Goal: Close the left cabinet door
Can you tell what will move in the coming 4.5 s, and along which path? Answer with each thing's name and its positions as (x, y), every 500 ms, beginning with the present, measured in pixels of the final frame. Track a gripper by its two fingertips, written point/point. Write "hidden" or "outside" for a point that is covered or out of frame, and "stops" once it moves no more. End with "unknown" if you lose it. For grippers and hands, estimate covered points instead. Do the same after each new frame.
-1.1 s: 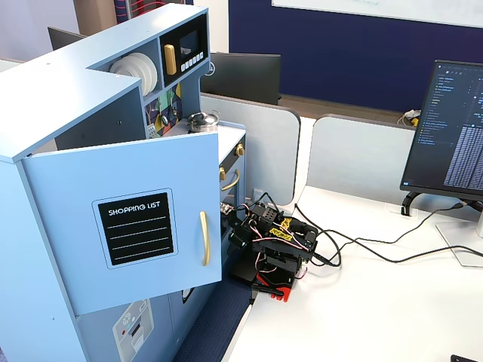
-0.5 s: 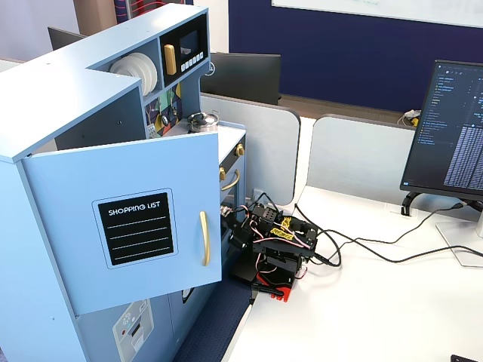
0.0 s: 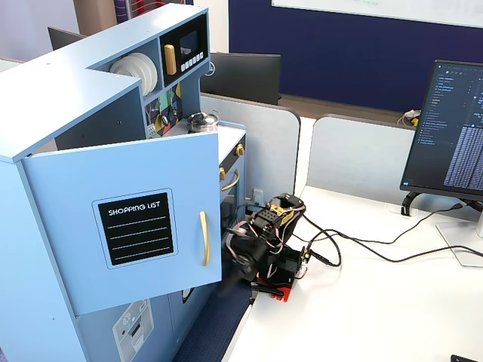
blue cabinet door with shopping list: (133, 220) (133, 220) (133, 220) (127, 216) (114, 206) (100, 196) stops
black robot gripper: (214, 292)/(220, 296) (213, 302)/(221, 308) (212, 313)/(222, 319) (198, 304)/(207, 312) (165, 268)/(171, 277) (132, 231)/(134, 241) (141, 231)/(143, 241) (185, 229)/(186, 234) (217, 255)/(221, 257) (223, 260)/(227, 262)

